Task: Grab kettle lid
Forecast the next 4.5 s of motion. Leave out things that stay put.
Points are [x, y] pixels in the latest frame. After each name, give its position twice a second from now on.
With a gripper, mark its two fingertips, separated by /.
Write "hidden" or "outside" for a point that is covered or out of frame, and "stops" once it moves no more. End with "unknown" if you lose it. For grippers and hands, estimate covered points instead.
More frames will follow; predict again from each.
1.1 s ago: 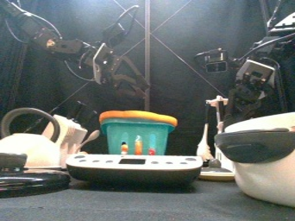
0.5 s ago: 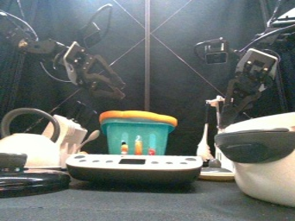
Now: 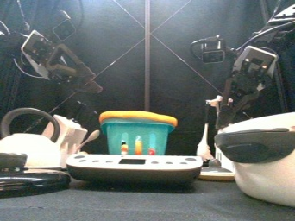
white kettle lid with gray knob: [215, 171] [215, 171] [215, 171] [215, 171] [214, 171] [212, 171] [210, 171] stops
left gripper: [102, 88]/[99, 92] [95, 96]/[92, 100] [95, 96]/[92, 100] [94, 98]/[91, 102] [94, 99]/[91, 102] [93, 99]/[90, 103] stops
right gripper: [218, 128]/[222, 127] [212, 146]/[219, 145] [213, 163]/[219, 159] [213, 166]/[218, 163] [212, 161]/[219, 159] [212, 155]/[220, 154] [211, 149]/[220, 149] [210, 158]/[216, 156] [209, 166]/[213, 161] [207, 167]/[212, 163]

